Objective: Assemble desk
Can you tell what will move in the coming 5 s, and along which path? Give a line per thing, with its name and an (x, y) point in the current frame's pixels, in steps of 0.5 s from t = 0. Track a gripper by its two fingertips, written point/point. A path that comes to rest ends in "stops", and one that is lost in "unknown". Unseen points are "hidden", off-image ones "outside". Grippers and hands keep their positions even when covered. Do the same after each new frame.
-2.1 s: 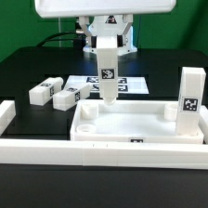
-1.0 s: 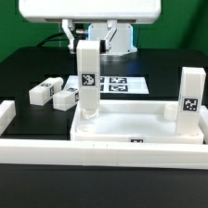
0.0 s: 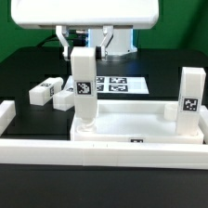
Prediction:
white desk leg: (84, 86) (86, 90) (84, 91) (86, 96) stops
gripper: (74, 59)/(95, 59) (76, 64)/(96, 64) (74, 65)/(93, 65) (76, 72)/(96, 72) (78, 72)/(98, 73) (67, 71)/(108, 74) (64, 67)/(108, 70) (63, 54)/(109, 55) (73, 66)/(117, 63) (73, 70)/(117, 65) (63, 74)/(107, 73)

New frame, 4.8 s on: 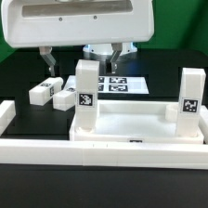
white desk leg: (87, 97) (87, 97) (84, 96) (84, 95) (86, 94) (90, 94) (91, 94) (85, 95) stops
white desk top: (136, 125) (136, 125) (136, 125) (139, 125) (142, 125) (145, 125) (145, 125) (145, 125) (145, 125) (145, 125) (139, 126)
white desk leg: (190, 103) (190, 103) (190, 103) (193, 104) (196, 105) (199, 103) (199, 103) (199, 103) (199, 103) (199, 103) (193, 104)
gripper: (61, 75)/(105, 72) (61, 75)/(105, 73) (72, 75)/(92, 74) (73, 74)/(93, 74) (78, 72)/(94, 75) (87, 71)/(97, 76) (92, 72)/(100, 77) (82, 71)/(111, 78) (72, 73)/(113, 75) (59, 76)/(103, 72) (59, 79)/(102, 72)

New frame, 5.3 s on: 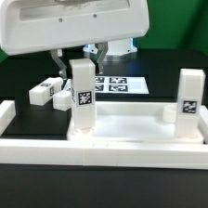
white desk leg: (83, 96) (85, 96) (87, 97) (90, 98) (91, 98) (93, 98) (95, 98) (96, 98) (94, 97) (91, 97) (91, 97)
white desk top: (135, 126) (138, 127) (142, 127) (145, 127) stops
white desk leg: (189, 104) (192, 104) (197, 105) (202, 105) stops
gripper: (71, 77)/(91, 74) (72, 78)/(92, 75) (76, 77)/(96, 78) (82, 77)/(97, 80) (87, 76)/(96, 81) (84, 75)/(101, 82) (73, 77)/(112, 79) (68, 78)/(113, 76) (72, 80)/(107, 76) (80, 80)/(100, 78) (79, 79)/(99, 78)

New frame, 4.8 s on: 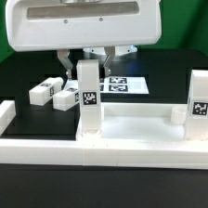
white desk leg: (89, 97) (92, 98) (93, 98) (94, 98) stops
gripper: (78, 79)/(98, 78) (81, 79)/(98, 81) (84, 78)/(95, 82) (85, 78)/(95, 83) (77, 79)/(114, 83) (73, 80)/(118, 79) (73, 83)/(117, 78) (85, 82)/(105, 80) (84, 81)/(104, 80) (82, 81)/(100, 83) (83, 80)/(96, 84)

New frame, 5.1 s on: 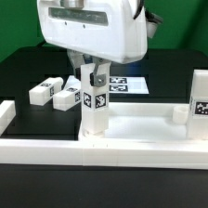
gripper: (84, 80)/(95, 84) (83, 79)/(106, 86) (76, 82)/(118, 85) (72, 85)/(117, 82) (74, 87)/(113, 81) (84, 86)/(103, 83) (84, 85)/(104, 84) (85, 84)/(103, 87) (86, 84)/(100, 88) (74, 84)/(115, 88) (71, 87)/(115, 85)

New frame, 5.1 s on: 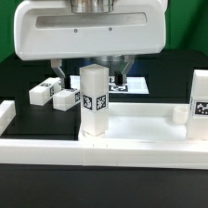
white desk leg: (202, 105) (199, 105) (197, 106) (197, 106) (200, 105) stops
gripper: (70, 88)/(114, 84) (73, 90)/(110, 82) (84, 88)/(100, 84) (82, 87)/(100, 84) (82, 85)/(102, 85) (84, 84)/(101, 88) (87, 84)/(99, 89) (81, 83)/(108, 91) (75, 86)/(118, 88) (73, 90)/(116, 84) (79, 90)/(107, 84)

